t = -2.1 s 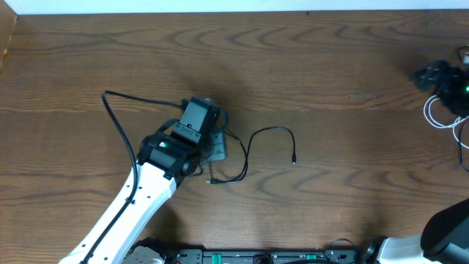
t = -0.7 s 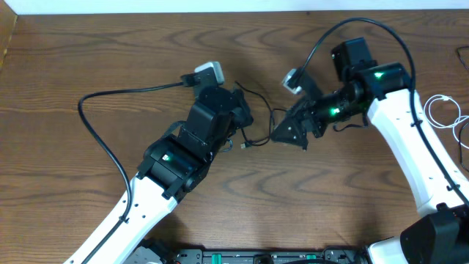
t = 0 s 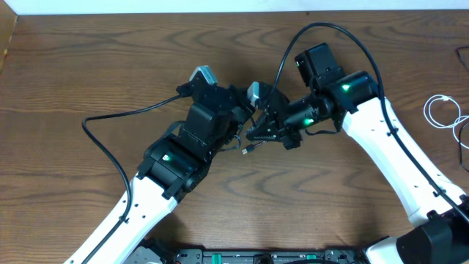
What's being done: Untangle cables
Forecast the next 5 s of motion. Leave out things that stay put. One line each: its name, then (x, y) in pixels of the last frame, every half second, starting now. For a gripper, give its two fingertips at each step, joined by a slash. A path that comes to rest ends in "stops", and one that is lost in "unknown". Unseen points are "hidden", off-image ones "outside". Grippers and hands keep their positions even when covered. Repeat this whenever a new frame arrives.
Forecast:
black USB cable: (262, 126) (273, 123) (343, 123) (414, 123) (441, 123) (441, 123) (441, 123) (443, 128) (444, 133) (442, 136) (441, 136)
robot's left gripper: (248, 91)/(249, 90) (206, 154)/(218, 149) (192, 160)/(205, 156) (194, 157)/(207, 153) stops
robot's right gripper: (249, 137)/(249, 137) (282, 114)/(282, 114) (416, 34)/(416, 34) outside (454, 103)/outside (446, 99)/outside (457, 111)/(457, 111) (460, 135)/(460, 135) (455, 208)/(456, 214) (461, 137)/(462, 147) (403, 92)/(406, 97)

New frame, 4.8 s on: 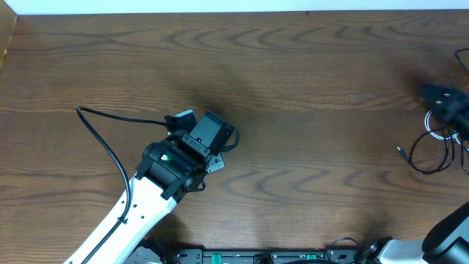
black USB cable: (441, 136) (441, 136) (443, 153) (443, 154) (444, 156) (446, 160) stops
robot's right gripper: (418, 86)/(419, 90) (431, 136)/(434, 142) (460, 200)/(460, 210) (458, 114)/(458, 118) (451, 136)/(452, 145) outside (451, 128)/(453, 143) outside outside outside (442, 133)/(455, 154)

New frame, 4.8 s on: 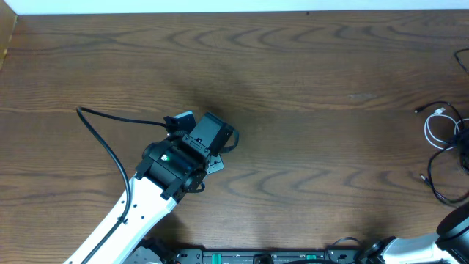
robot's left gripper: (193, 158)/(206, 154) (193, 158)/(206, 154) (193, 158)/(206, 154) (192, 161)/(204, 157) (192, 160)/(205, 156) (192, 160)/(205, 156) (193, 158)/(207, 153) (203, 145)/(217, 141) (192, 141)/(222, 139) (169, 170)/(200, 165) (169, 179)/(206, 173)
robot's right gripper: (450, 141)/(464, 162) (438, 120)/(448, 137) outside outside (461, 162)/(462, 163) (433, 170)/(435, 172) (434, 142)/(443, 156) (417, 97)/(434, 108) (339, 121)/(366, 123) (329, 156)/(365, 159) (342, 164)/(381, 165)

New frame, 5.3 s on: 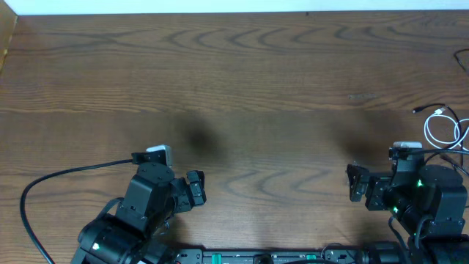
robot's left gripper: (165, 180)/(203, 175) (165, 180)/(203, 175) (165, 180)/(203, 175) (165, 180)/(203, 175) (165, 180)/(203, 175) (165, 180)/(203, 175) (165, 180)/(203, 175) (164, 181)/(202, 176) (156, 177)/(188, 167) (150, 154)/(182, 150) (153, 147)/(190, 154)
robot's right gripper: (349, 167)/(389, 168) (349, 171)/(389, 171) (353, 174)/(395, 175) (354, 152)/(396, 151) (351, 142)/(391, 140) (344, 148)/(383, 147) stops

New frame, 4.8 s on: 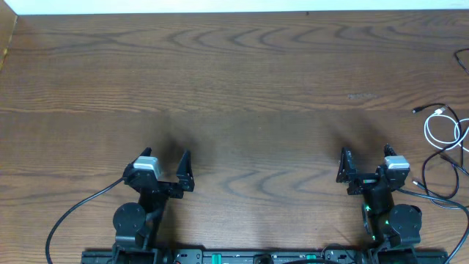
robot's left gripper: (150, 148)/(187, 152) (152, 145)/(190, 154) (152, 145)/(190, 154) (145, 146)/(184, 151) (143, 142)/(183, 148) (146, 145)/(185, 152) stops

